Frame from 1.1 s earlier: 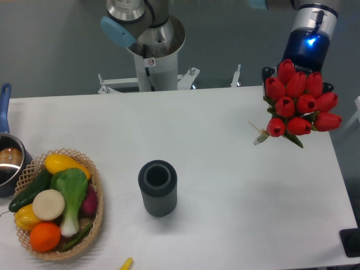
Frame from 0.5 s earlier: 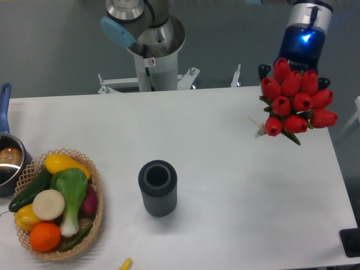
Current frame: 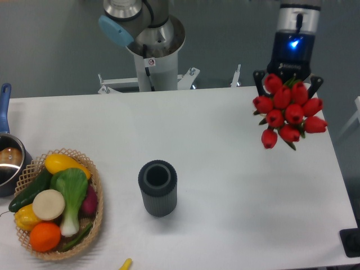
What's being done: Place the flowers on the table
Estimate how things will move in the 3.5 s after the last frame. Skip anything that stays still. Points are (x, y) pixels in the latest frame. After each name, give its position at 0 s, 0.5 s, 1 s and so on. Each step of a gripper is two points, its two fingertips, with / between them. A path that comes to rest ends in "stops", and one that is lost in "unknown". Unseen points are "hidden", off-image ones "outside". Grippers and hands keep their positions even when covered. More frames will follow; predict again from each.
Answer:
red tulip bouquet: (287, 111) (269, 146) (264, 167) (259, 188) (254, 199) (250, 201) stops
gripper: (290, 119)/(272, 116) (276, 145)/(260, 142) (274, 164)/(258, 161) (268, 185)/(253, 181) (264, 190)/(248, 186) (265, 191)/(246, 186) (288, 168)/(253, 163) (299, 115)/(264, 107)

